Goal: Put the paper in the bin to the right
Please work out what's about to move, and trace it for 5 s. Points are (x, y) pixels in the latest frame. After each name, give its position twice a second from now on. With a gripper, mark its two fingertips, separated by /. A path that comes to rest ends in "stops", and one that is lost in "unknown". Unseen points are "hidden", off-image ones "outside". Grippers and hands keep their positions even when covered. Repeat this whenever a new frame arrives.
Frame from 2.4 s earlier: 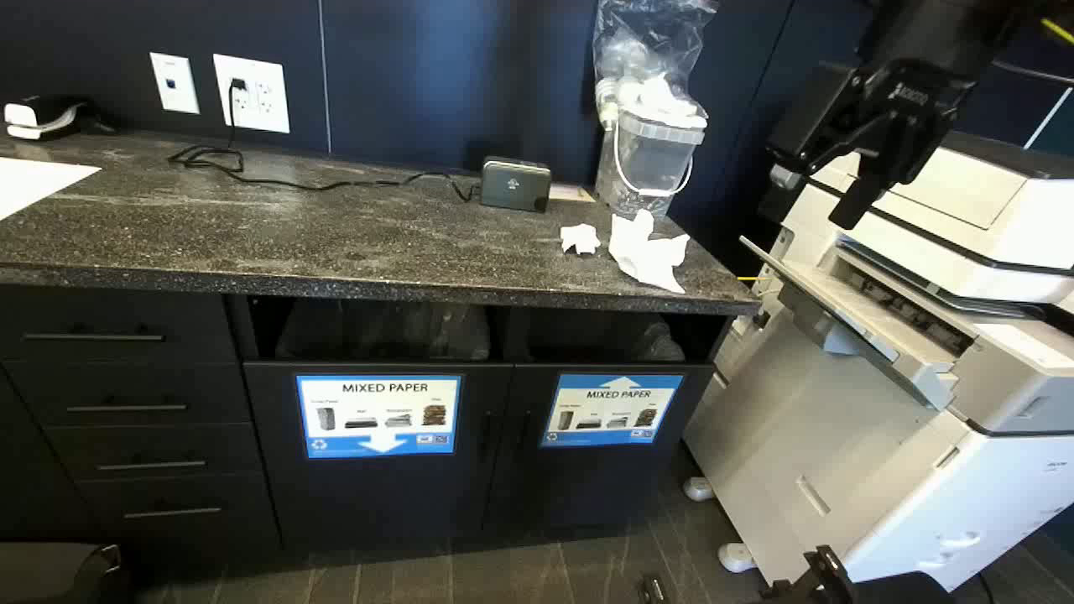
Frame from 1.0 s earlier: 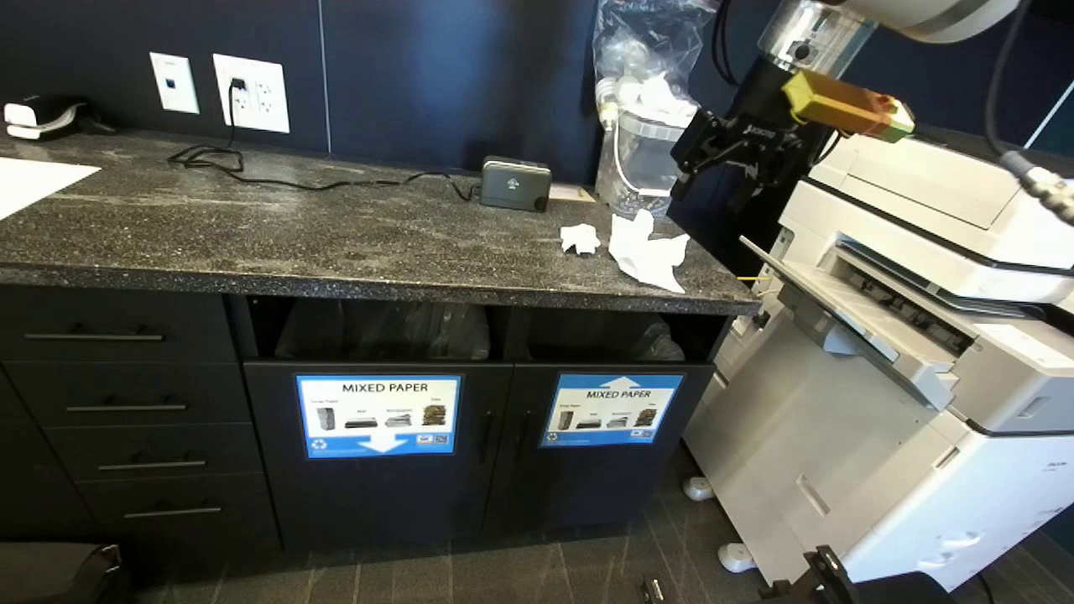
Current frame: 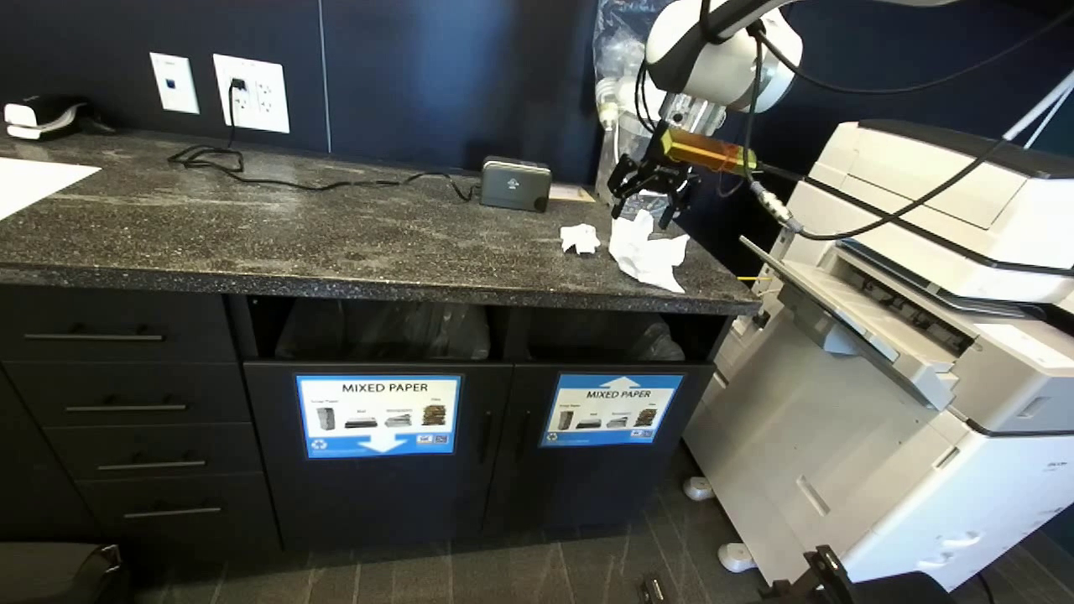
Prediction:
large crumpled white paper: (646, 252) (646, 252) (646, 252) (647, 253) (649, 254) (647, 250) (647, 244) (674, 272) (678, 311) (654, 357) (628, 381)
gripper: (662, 226)/(618, 218) (651, 241)/(608, 233) (650, 248)/(606, 240) (656, 248)/(612, 243) (654, 255)/(611, 248) (644, 255)/(624, 252) (641, 263)/(637, 262) (656, 293)/(649, 291) (660, 333)/(653, 332) (633, 399)/(625, 398) (614, 458)/(607, 458)

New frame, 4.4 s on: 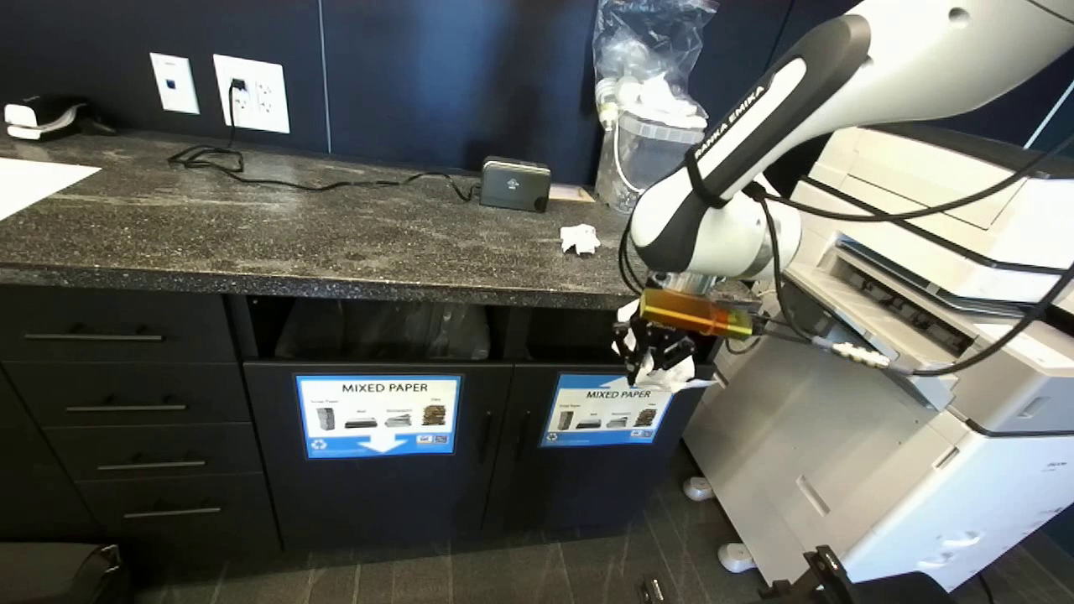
large crumpled white paper: (660, 352) (633, 376) (633, 368) (639, 351) (641, 342) (640, 335) (636, 325) (630, 320) (623, 316) stops
gripper: (639, 382)/(632, 381) (614, 460)/(606, 459) (620, 420)/(613, 419) (621, 401)/(615, 400) (618, 372)/(612, 372) (616, 349)/(610, 349) (617, 337)/(613, 337) (612, 333)/(608, 333) (597, 340)/(593, 340) (598, 325)/(594, 324) (600, 325)/(593, 322)

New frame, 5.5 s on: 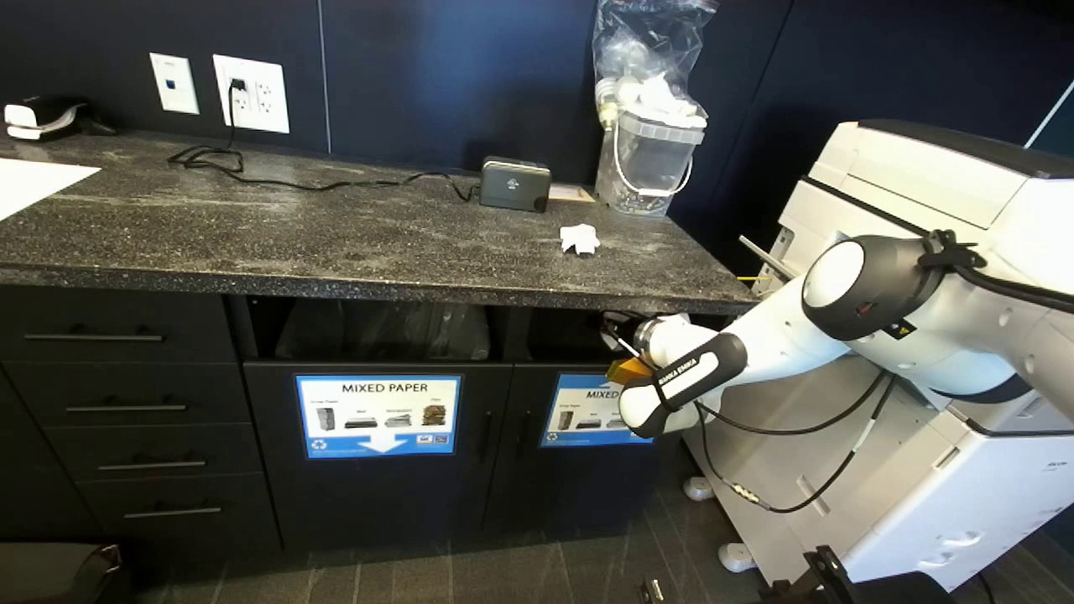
gripper: (611, 330)/(587, 321) (616, 340)/(587, 328) (620, 347)/(590, 335) (625, 342)/(592, 332) (628, 350)/(591, 347) (625, 337)/(583, 336) (631, 333)/(587, 332) (638, 319)/(593, 320) (621, 260)/(575, 259) (605, 212)/(560, 208) (594, 227)/(551, 222)

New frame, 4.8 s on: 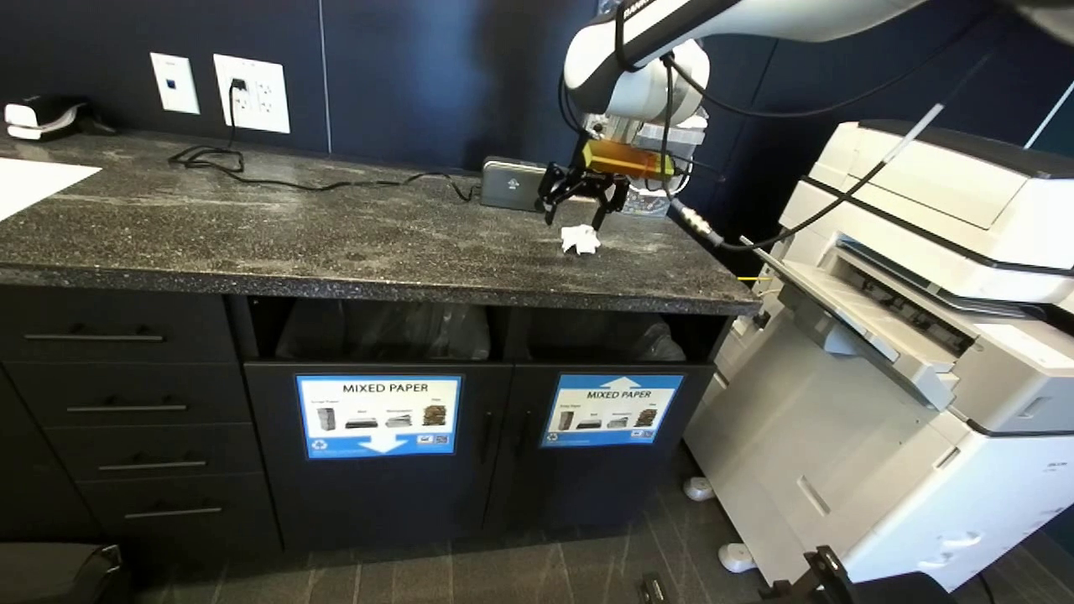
small crumpled white paper: (579, 238) (579, 238) (579, 238) (579, 238) (579, 238) (577, 237) (580, 237) (588, 242) (589, 253) (586, 278) (584, 304)
gripper: (595, 226)/(552, 222) (593, 222)/(552, 217) (597, 229)/(555, 225) (598, 239)/(557, 235) (600, 241)/(559, 237) (590, 243)/(571, 242) (588, 244)/(581, 243) (596, 249)/(590, 249) (594, 258)/(588, 257) (588, 268)/(582, 267) (585, 286)/(578, 285)

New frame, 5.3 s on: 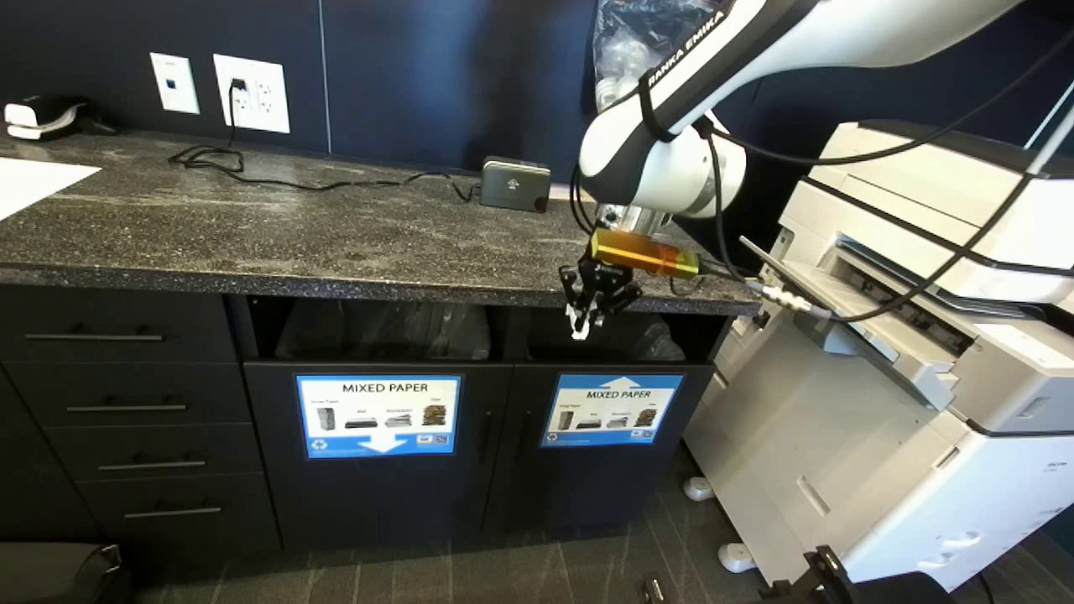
small crumpled white paper: (582, 320) (603, 432) (639, 445) hidden hidden hidden hidden hidden hidden hidden hidden
gripper: (587, 329)/(580, 328) (604, 437)/(597, 436) (642, 452)/(634, 451) (634, 408)/(627, 407) (613, 392)/(607, 391) (607, 385)/(601, 385) (606, 367)/(600, 367) (595, 336)/(590, 336) (590, 330)/(585, 331) (589, 328)/(584, 329) (586, 337)/(581, 337)

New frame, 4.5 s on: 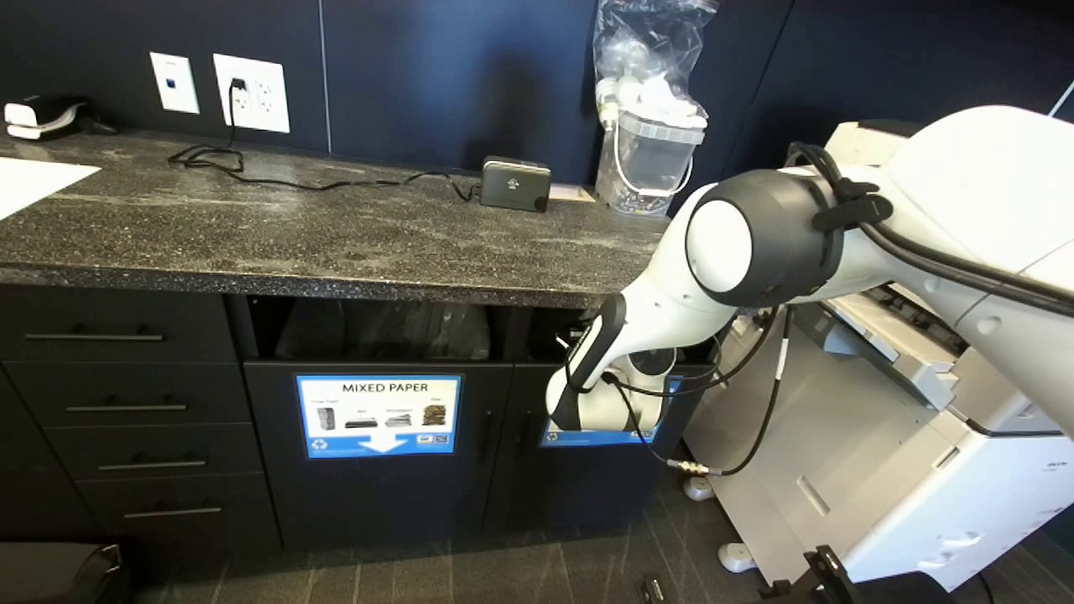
gripper: (589, 328)/(584, 329) (586, 337)/(581, 337) (584, 336)/(580, 336) (587, 334)/(573, 334) (598, 335)/(564, 335) (598, 338)/(561, 338) (594, 342)/(555, 342) (599, 333)/(558, 331) (601, 340)/(558, 338) (622, 371)/(572, 366) (684, 430)/(632, 435)

